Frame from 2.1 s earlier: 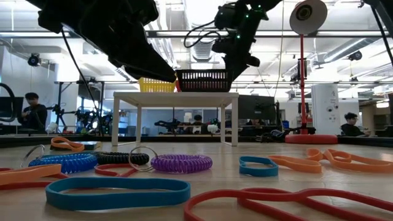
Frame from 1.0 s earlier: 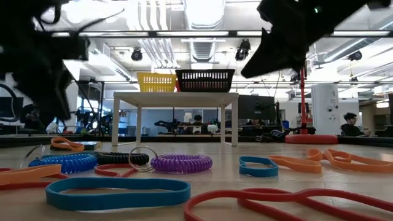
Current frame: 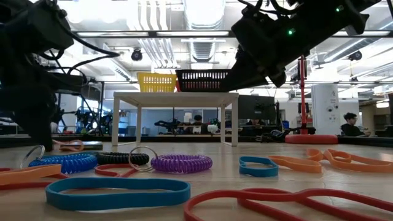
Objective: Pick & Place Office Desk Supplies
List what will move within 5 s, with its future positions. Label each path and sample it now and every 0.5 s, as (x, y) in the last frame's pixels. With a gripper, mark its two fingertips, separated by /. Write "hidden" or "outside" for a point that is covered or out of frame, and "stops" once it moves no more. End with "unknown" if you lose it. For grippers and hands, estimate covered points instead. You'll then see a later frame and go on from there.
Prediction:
orange rubber band: (66, 145) (63, 145) (62, 145) (69, 133) (84, 102) (106, 70) (136, 43) (159, 34) (181, 26) (200, 47) hidden
robot's left gripper: (48, 150)/(48, 150) (71, 133)/(71, 133) (47, 136)/(45, 138) (56, 147)/(51, 151) (50, 132)/(50, 132) (122, 58)/(122, 58) (126, 51)/(126, 51) (128, 54)/(126, 52) (127, 89)/(120, 80) (131, 83)/(126, 74) (131, 83)/(126, 74)
robot's right gripper: (220, 89)/(223, 90) (220, 89)/(222, 90) (219, 88)/(222, 89) (219, 88)/(222, 90) (219, 90)/(221, 91) (193, 53)/(195, 59) (142, 39)/(149, 46) (146, 45)/(147, 45) (185, 27)/(185, 27) (197, 47)/(197, 48) (203, 34)/(207, 40)

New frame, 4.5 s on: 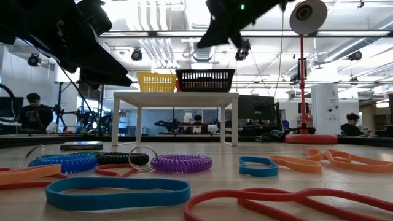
small black clip: hidden hidden hidden hidden hidden hidden hidden hidden hidden (189, 9) (197, 28)
robot's right gripper: (197, 47)/(197, 48) (203, 34)/(207, 40) (201, 36)/(205, 41) (212, 60)/(218, 69) (214, 24)/(218, 34) (240, 47)/(241, 52) outside outside outside (214, 14)/(214, 15) (194, 22)/(195, 23)

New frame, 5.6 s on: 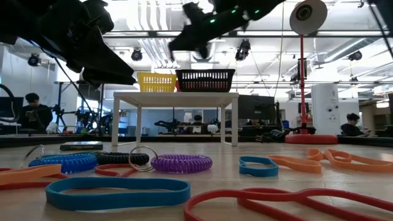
small black clip: (171, 54) (155, 75) (150, 83) (146, 89) stops
robot's right gripper: (168, 48)/(168, 48) (154, 67)/(156, 69) (167, 48)/(171, 53) (207, 37)/(208, 39) (311, 45)/(307, 49) (377, 91)/(367, 98) outside outside outside outside outside

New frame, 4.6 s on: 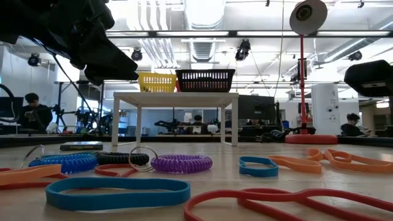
green coil keychain: hidden hidden (276, 50) (249, 44) (222, 37) (195, 31) (187, 43) (168, 43) (146, 39) (147, 60) (148, 82)
robot's left gripper: (138, 77)/(136, 68) (138, 77)/(136, 68) (145, 58)/(141, 46) (153, 10)/outside (181, 18)/outside (211, 19)/(210, 10) (201, 19)/(201, 18) (182, 42)/(182, 41) (154, 22)/(155, 20) (160, 67)/(161, 66) (159, 82)/(163, 81)
robot's right gripper: outside outside (276, 64)/(275, 65) (196, 34)/(196, 34) (189, 33)/(189, 33) (185, 37)/(185, 37) (184, 39)/(184, 43) (206, 73)/(210, 81) (204, 60)/(208, 68) (198, 61)/(203, 68) (198, 61)/(203, 68)

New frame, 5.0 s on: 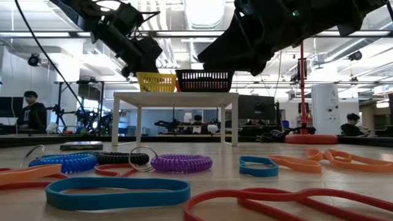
flat green and yellow box: (81, 146) (81, 146) (81, 146) (81, 146) (88, 147) (99, 152) (104, 154) (105, 155) (106, 155) stops
blue coil keychain: (62, 163) (62, 163) (62, 163) (62, 163) (62, 163) (62, 164) (52, 166) (47, 166) stops
robot's left gripper: (159, 82)/(163, 81) (146, 62)/(153, 59) (97, 77)/(99, 75) (91, 126)/(91, 126) (87, 144)/(87, 144) (106, 149)/(106, 149) (110, 122)/(110, 122) (65, 136)/(65, 136) (63, 146)/(63, 146) (59, 164)/(59, 164) (86, 156)/(86, 156)
robot's right gripper: (198, 61)/(203, 68) (198, 60)/(202, 68) (197, 57)/(201, 65) (195, 52)/(200, 61) (194, 50)/(199, 59) (194, 50)/(199, 59) (193, 55)/(198, 65) (152, 109)/(160, 124) (154, 135)/(164, 147) (150, 142)/(161, 154) (149, 140)/(159, 153)

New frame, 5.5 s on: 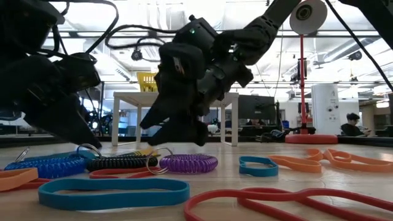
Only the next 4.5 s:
flat green and yellow box: (111, 155) (111, 155) (111, 155) (111, 155) (114, 150) (118, 151) (121, 154) (124, 154) stops
robot's left gripper: (97, 149)/(97, 149) (86, 148)/(86, 148) (95, 146)/(95, 146) (99, 143)/(99, 143) (102, 125)/(102, 125) (96, 105)/(91, 98) (97, 147)/(88, 134) (95, 151)/(90, 143) (103, 158)/(100, 153) (109, 154)/(107, 149)
robot's right gripper: (142, 124)/(149, 140) (151, 136)/(148, 134) (161, 150)/(153, 141) (157, 154)/(154, 151) (155, 140)/(155, 140) (158, 109)/(158, 109) (160, 106)/(160, 106) (154, 116)/(158, 123) (158, 142)/(168, 157) (144, 132)/(154, 149)

